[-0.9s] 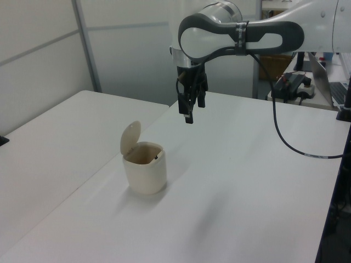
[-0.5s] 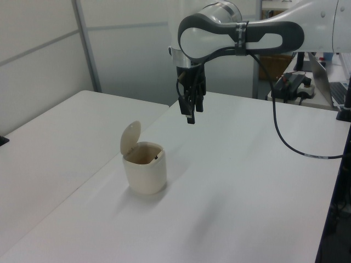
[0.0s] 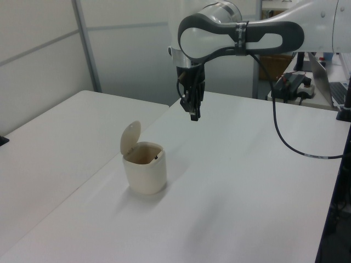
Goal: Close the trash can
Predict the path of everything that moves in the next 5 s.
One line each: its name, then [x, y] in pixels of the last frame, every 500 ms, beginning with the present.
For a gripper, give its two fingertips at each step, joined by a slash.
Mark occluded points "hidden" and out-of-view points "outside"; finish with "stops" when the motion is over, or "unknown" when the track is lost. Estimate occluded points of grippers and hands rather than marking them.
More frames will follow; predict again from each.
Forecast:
cream trash can lid: [131, 138] [131, 138] [131, 138] [131, 138] [134, 141] [141, 150] [143, 152] stops
gripper: [197, 117]/[195, 120] [177, 112]/[177, 112] [136, 107]/[136, 107] [131, 119]/[130, 119] [134, 131]/[134, 132] [151, 145]/[151, 145] [154, 151]/[153, 151] [153, 154]/[153, 154] [163, 146]/[163, 146] [198, 123]/[196, 126] [205, 114]/[196, 125]

